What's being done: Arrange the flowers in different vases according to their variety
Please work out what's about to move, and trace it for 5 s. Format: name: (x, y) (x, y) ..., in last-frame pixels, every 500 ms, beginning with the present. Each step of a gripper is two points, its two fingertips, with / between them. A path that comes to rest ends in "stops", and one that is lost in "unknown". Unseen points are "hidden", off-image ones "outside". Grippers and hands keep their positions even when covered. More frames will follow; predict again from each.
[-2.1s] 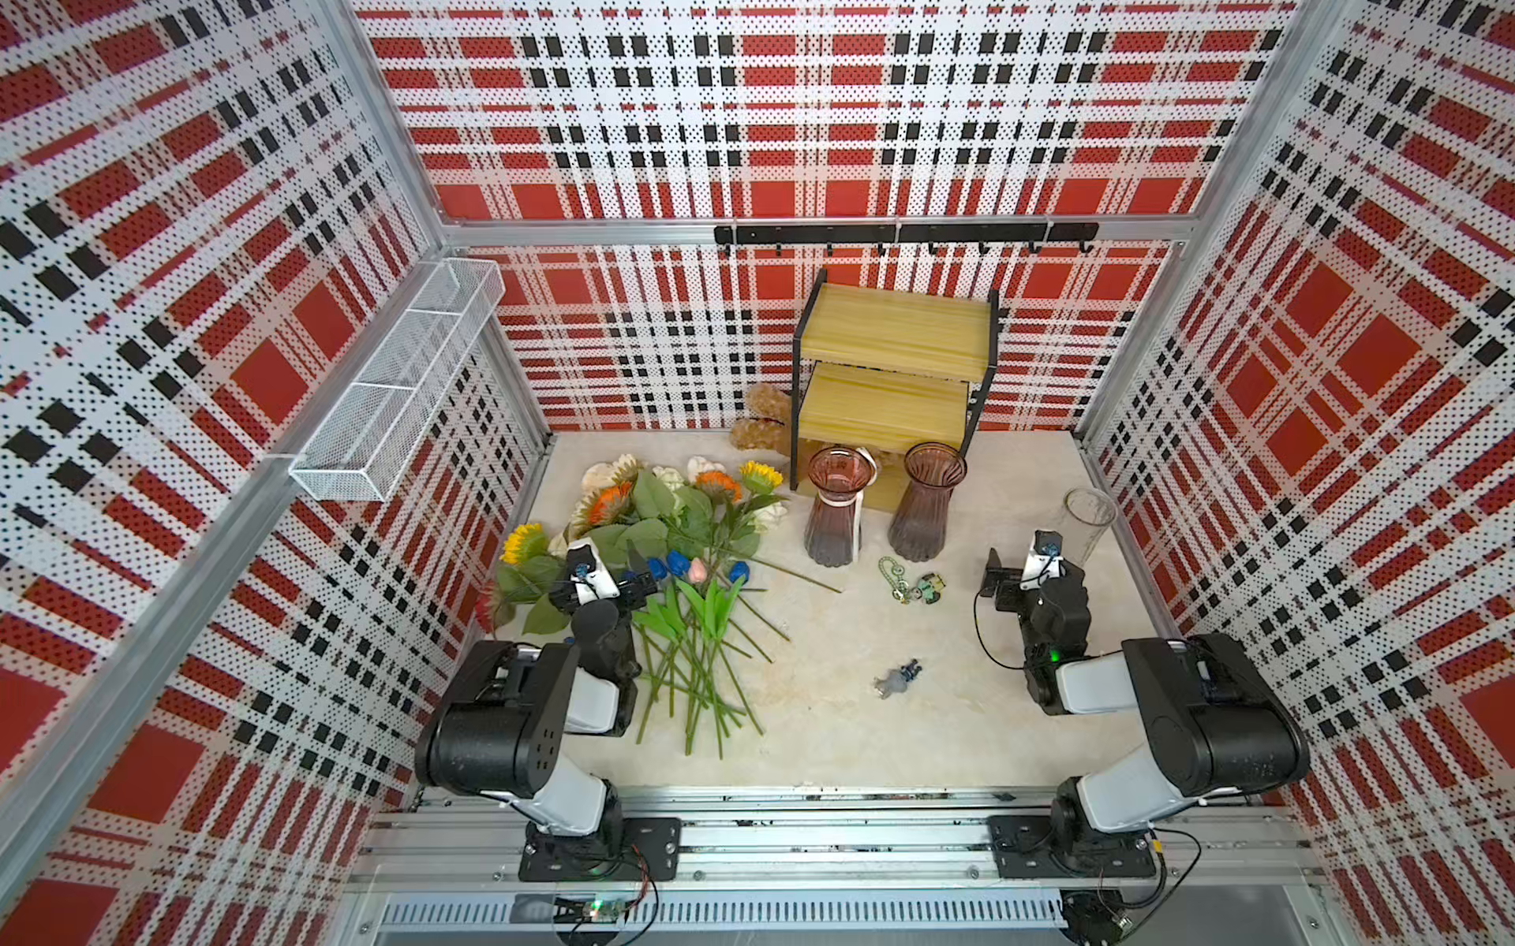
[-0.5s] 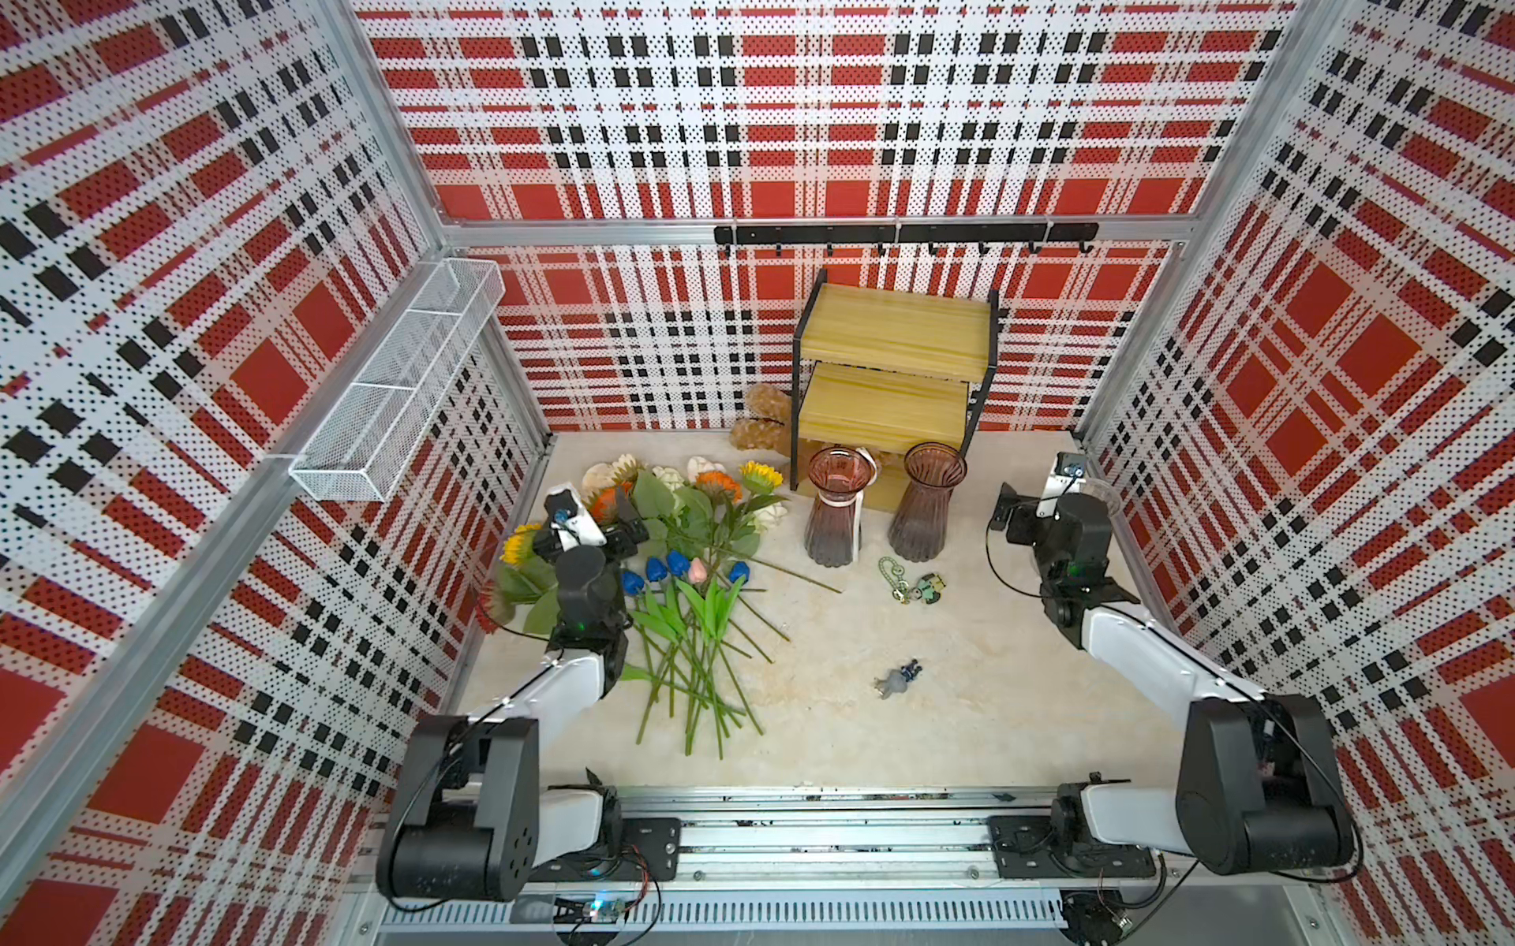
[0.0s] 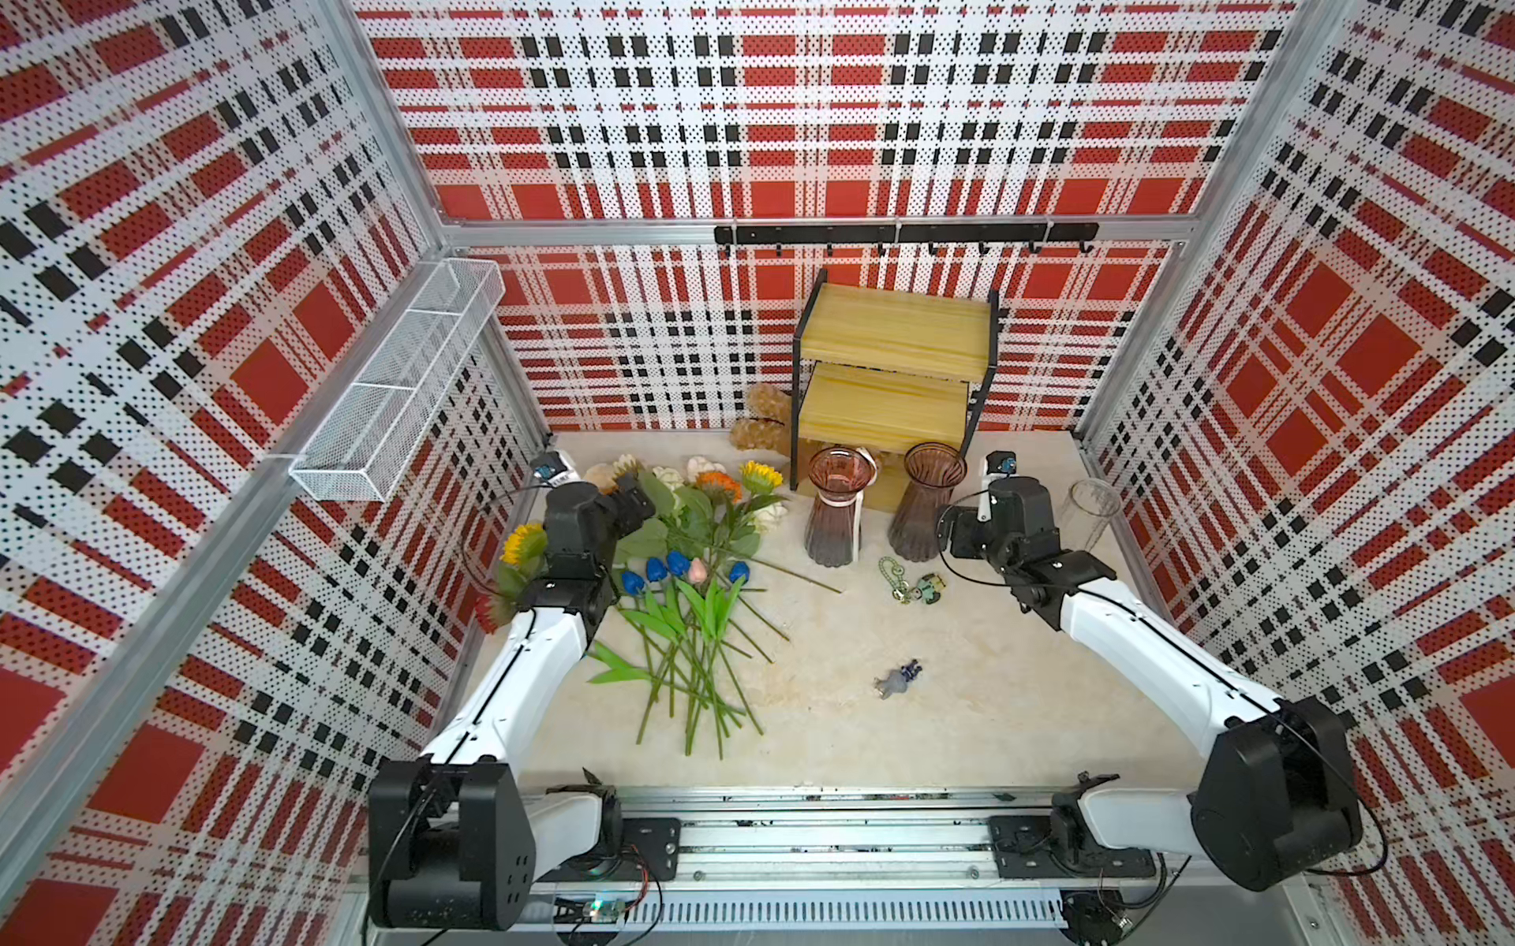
orange gerbera: (696, 537) (696, 537) (696, 537) (696, 537) (696, 537) (689, 517) (692, 496) (734, 468) (743, 468) (747, 471) (782, 434)
robot's left gripper: (584, 504)/(635, 475) (687, 533)/(715, 503) (714, 545)/(728, 523) (708, 546)/(719, 527) (706, 553)/(714, 538) (706, 546)/(707, 544) (697, 493)/(699, 491) (746, 474)/(748, 472) (759, 478)/(762, 477) (768, 483)/(771, 483) (768, 483)/(776, 481)
robot's right gripper: (937, 513)/(997, 518) (939, 514)/(1000, 523) (946, 512)/(1007, 521) (947, 512)/(1009, 522) (948, 513)/(1010, 522) (950, 511)/(1013, 519) (926, 499)/(987, 502) (814, 501)/(866, 482) (779, 514)/(820, 495) (769, 522)/(801, 507) (769, 506)/(772, 505)

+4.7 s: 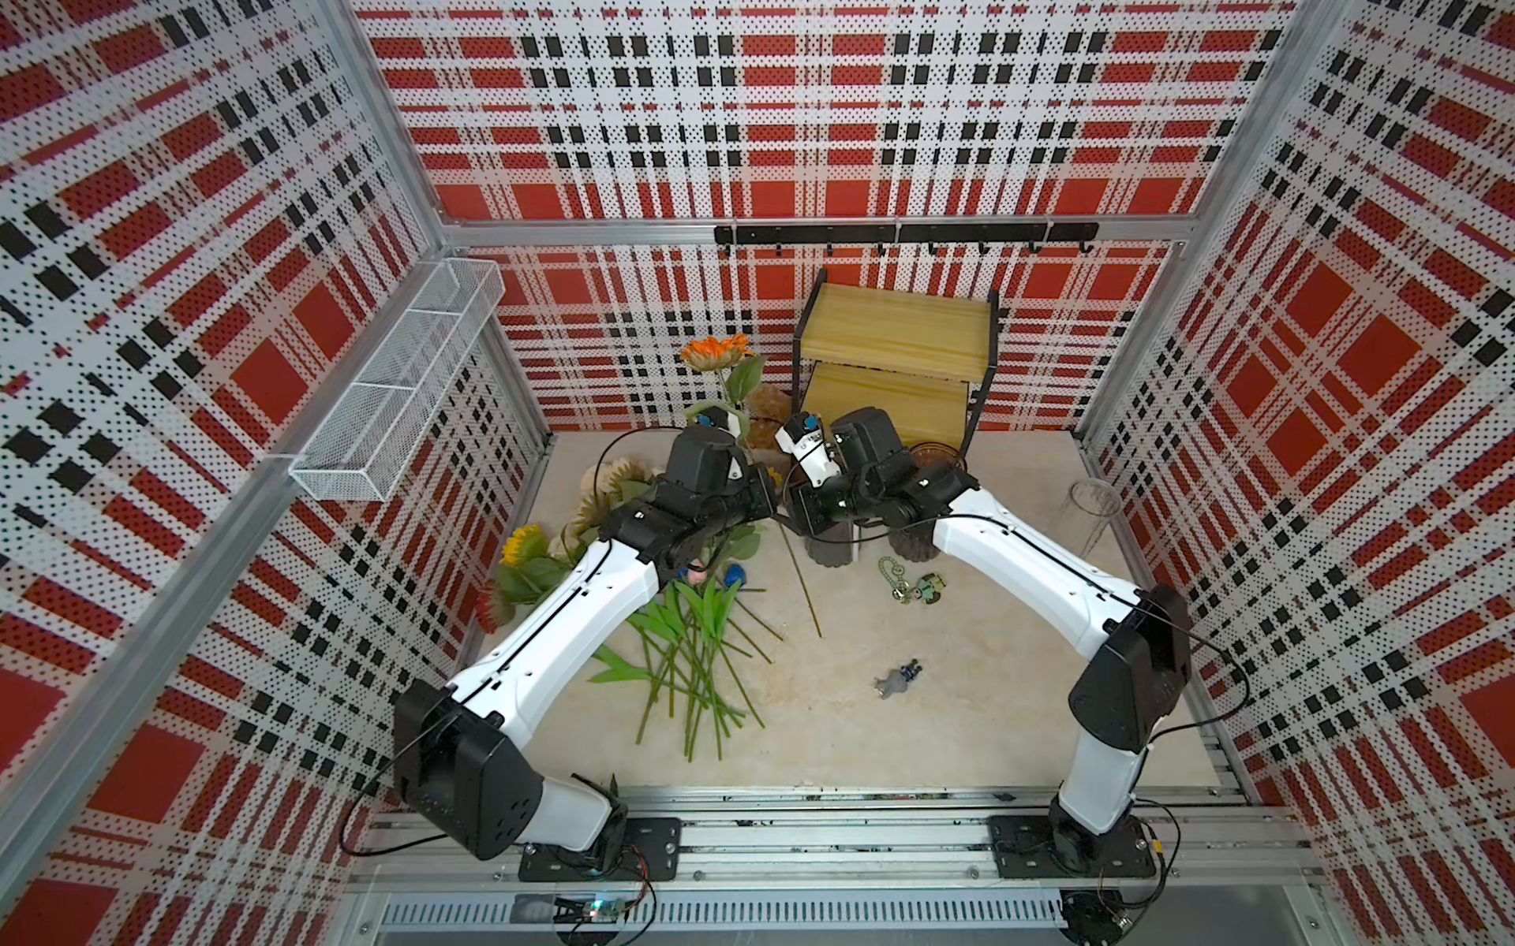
orange gerbera: (753, 473) (801, 409) (849, 344) (902, 277) (884, 333) (866, 389) (861, 413) stops
cream gerbera: (679, 544) (679, 544) (679, 544) (679, 544) (679, 544) (679, 544) (679, 544) (679, 544) (681, 544) (680, 526) (696, 468)
robot's left gripper: (771, 484)/(774, 483) (740, 482)/(777, 470) (621, 499)/(670, 467) (632, 548)/(674, 516) (640, 546)/(678, 517) (652, 553)/(686, 525) (675, 544)/(699, 525) (687, 550)/(708, 533) (694, 550)/(705, 540) (696, 540)/(698, 538) (695, 476)/(697, 475)
robot's right gripper: (769, 511)/(786, 502) (771, 506)/(774, 505) (801, 470)/(804, 468) (880, 358)/(885, 357) (874, 357)/(879, 356) (834, 403)/(867, 396) (844, 429)/(899, 419) (857, 423)/(915, 414) (861, 425)/(919, 416) stops

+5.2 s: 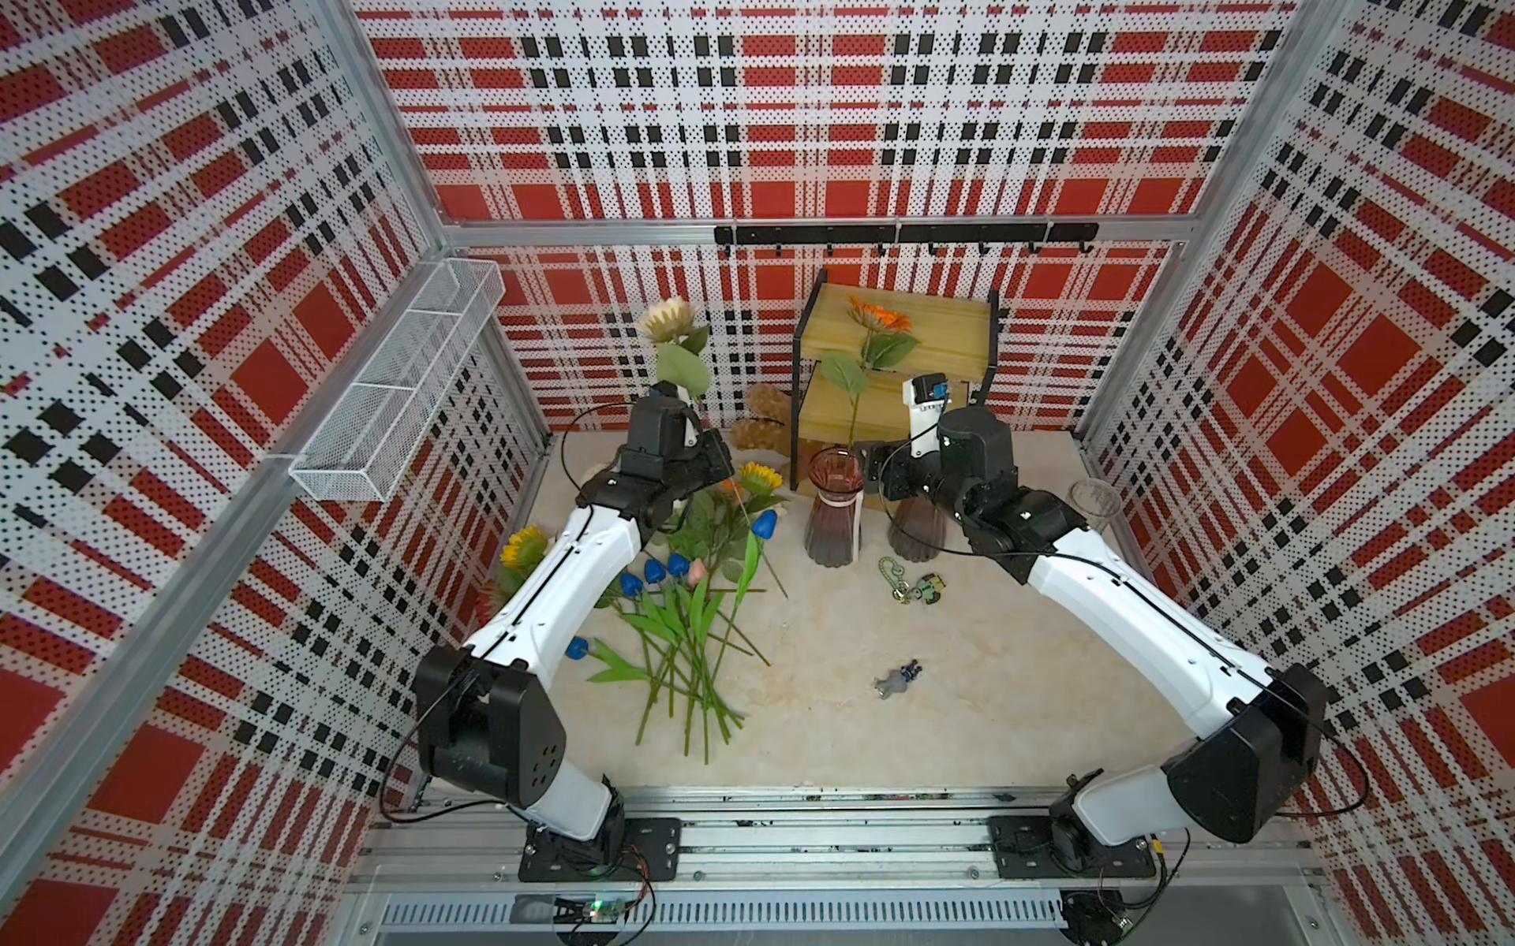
cream gerbera: (708, 438) (712, 334) (734, 334) (769, 371) (805, 408) stops
blue tulip: (739, 603) (794, 657) stops
robot's left gripper: (721, 450)/(723, 449) (724, 377)/(727, 377) (763, 366)/(766, 365) (796, 361)/(799, 361) (822, 390)/(845, 391) (798, 408)/(861, 412) (693, 411)/(761, 403) (613, 518)/(670, 490) (624, 584)/(674, 551) (626, 594)/(676, 561) (629, 601)/(678, 569)
robot's right gripper: (857, 446)/(911, 438) (877, 443)/(935, 437) (888, 462)/(946, 458) (891, 464)/(950, 461) (868, 530)/(918, 546) (820, 563)/(871, 573) (771, 586)/(819, 583) (718, 624)/(759, 614) (731, 662)/(778, 653) (737, 667)/(792, 670) (749, 661)/(796, 676)

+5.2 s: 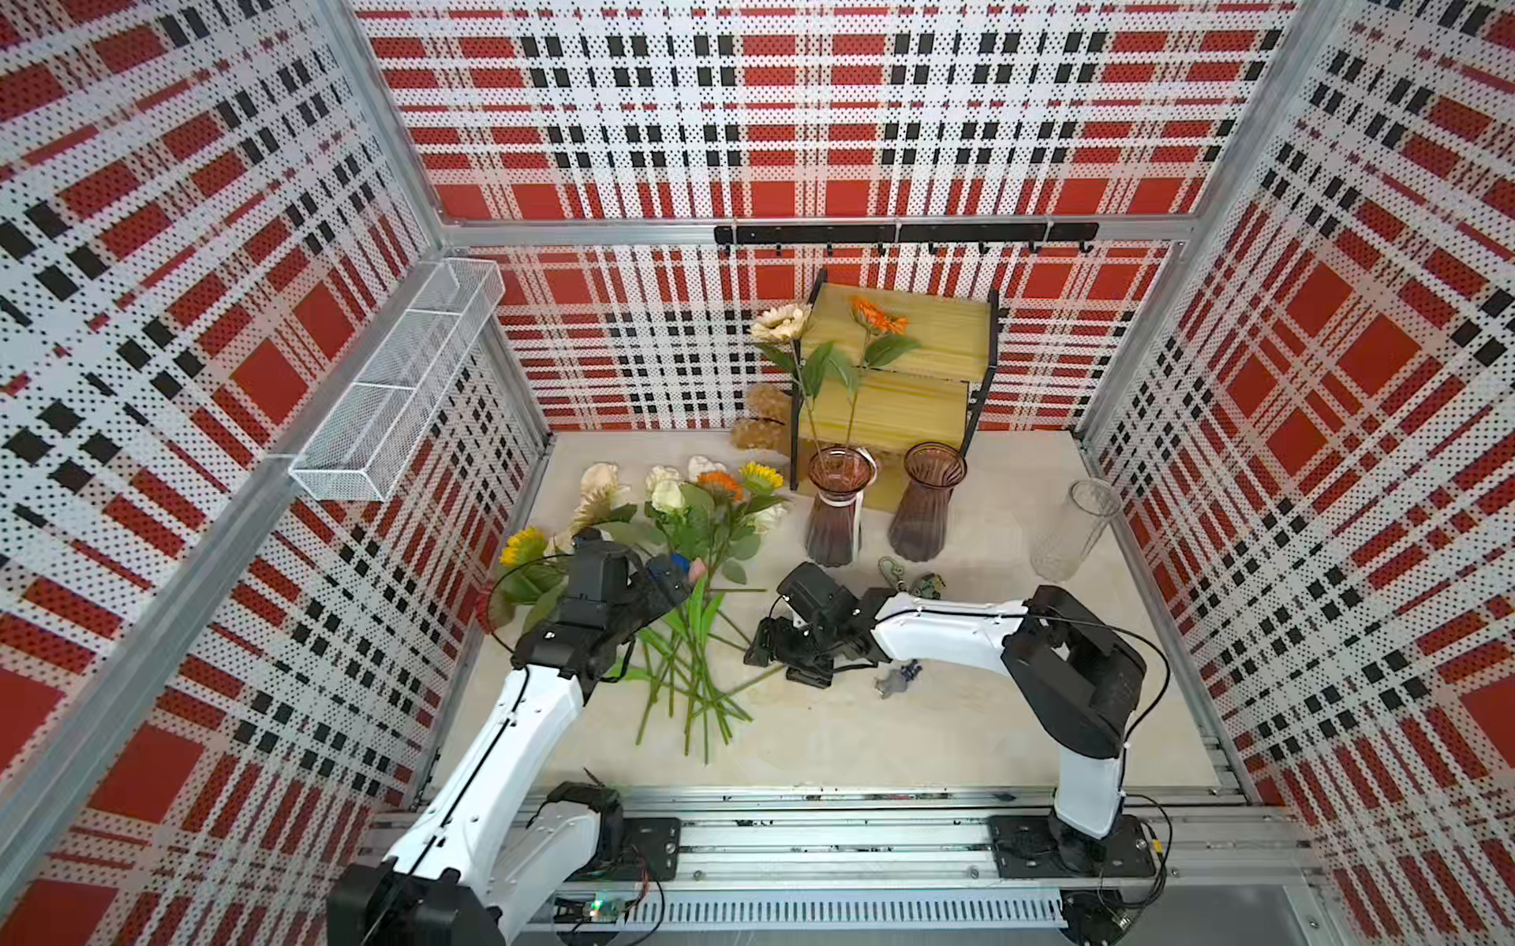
blue tulip: (795, 655) (778, 645) (768, 636) (776, 594) (817, 517) (971, 417) (1170, 387) (1182, 399) (1147, 428) (1116, 482) (1108, 511)
robot's left gripper: (629, 604)/(678, 572) (643, 620)/(690, 588) (660, 638)/(705, 608) (664, 646)/(708, 617) (664, 649)/(708, 622) (661, 648)/(705, 621) stops
robot's right gripper: (746, 661)/(788, 677) (754, 660)/(769, 667) (763, 654)/(766, 655) (768, 620)/(771, 621) (793, 553)/(796, 553) (961, 450)/(966, 451) (1144, 417)/(1149, 418) (1160, 419)/(1164, 420) (1131, 431)/(1135, 432) (1097, 464)/(1141, 483) (1103, 476)/(1167, 509)

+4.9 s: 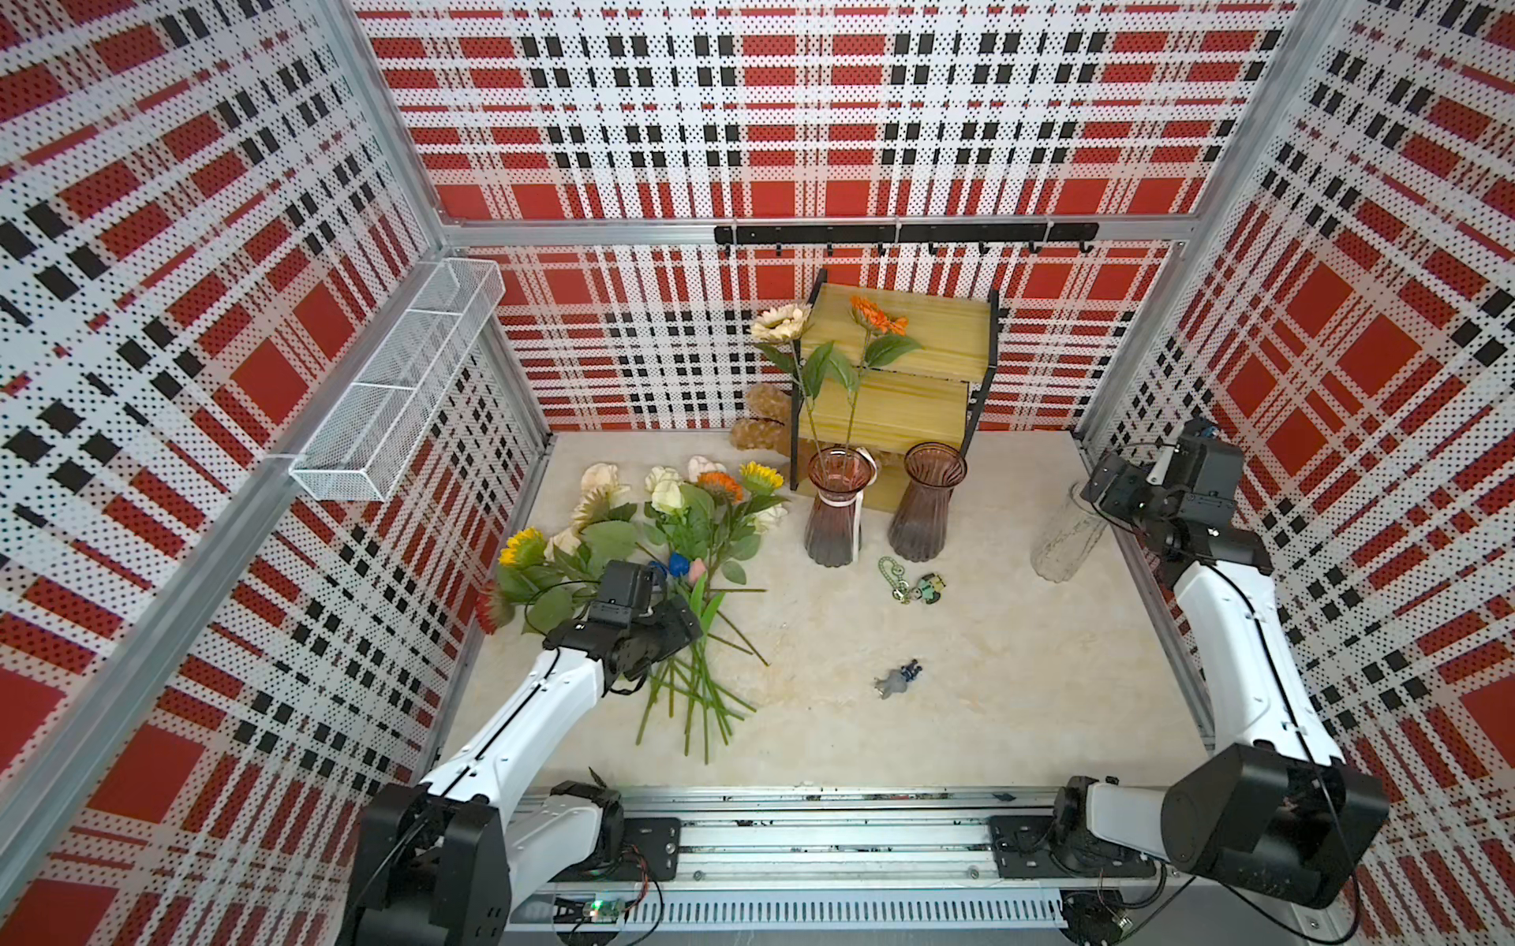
blue tulip: (653, 672) (653, 672) (653, 672) (653, 672) (653, 672) (653, 674) (693, 598) (727, 534) (739, 521) (749, 511) (750, 511)
robot's left gripper: (654, 649)/(696, 622) (656, 646)/(688, 624) (679, 656)/(694, 645) (679, 676)/(692, 667) (675, 664)/(683, 656) (683, 667)/(685, 665) (674, 606)/(676, 605) (740, 543)/(742, 543) (761, 532)/(763, 532) stops
robot's right gripper: (1099, 471)/(1162, 502) (1089, 487)/(1154, 520) (1063, 485)/(1125, 515) (1058, 484)/(1120, 513) (1059, 480)/(1122, 508) (1059, 476)/(1121, 505) (980, 480)/(1039, 495) (824, 525)/(870, 521) (770, 554)/(804, 546) (762, 556)/(795, 548) (755, 568)/(778, 561)

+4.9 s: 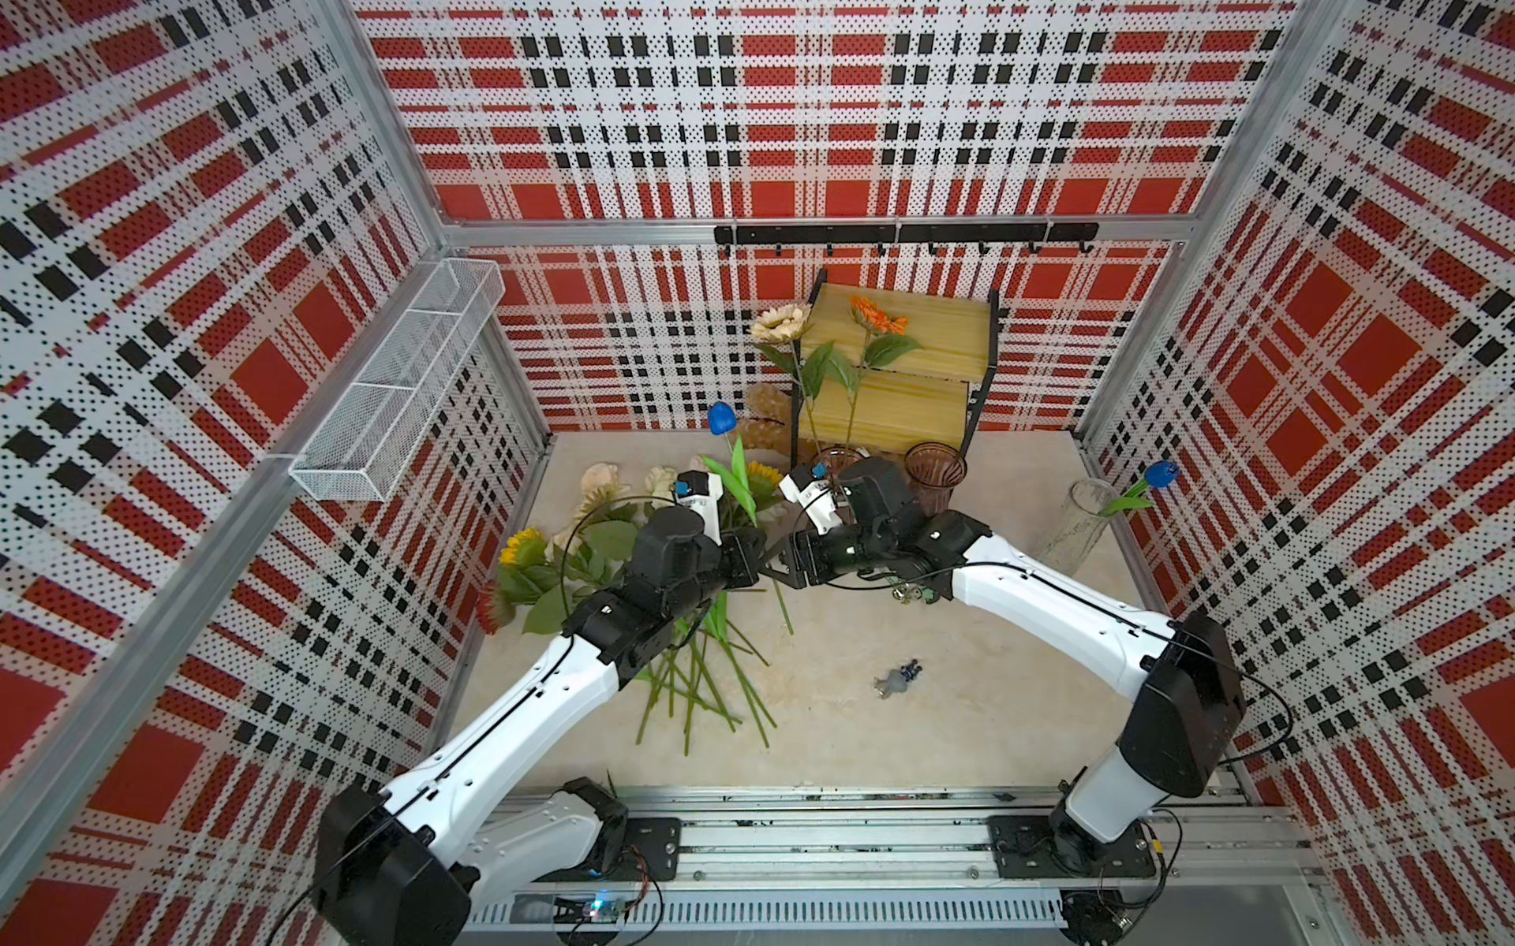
blue tulip: (750, 511) (750, 511) (752, 493) (832, 410) (1091, 344) (1136, 377) (1125, 412) (1118, 492) (1116, 511) stops
robot's left gripper: (762, 536)/(764, 535) (763, 537)/(765, 536) (738, 535)/(767, 529) (663, 557)/(694, 543) (647, 580)/(679, 563) (644, 593)/(676, 576) (643, 595)/(675, 578) (643, 595)/(675, 578) (642, 612)/(674, 594) (654, 636)/(684, 617) (674, 646)/(695, 631)
robot's right gripper: (756, 568)/(780, 561) (758, 567)/(767, 564) (759, 554)/(763, 553) (830, 467)/(834, 465) (1111, 400)/(1117, 400) (1127, 425)/(1134, 426) (1109, 444)/(1114, 445) (1073, 467)/(1133, 484) (1058, 481)/(1124, 502) (1056, 480)/(1126, 500) (1015, 482)/(1083, 496)

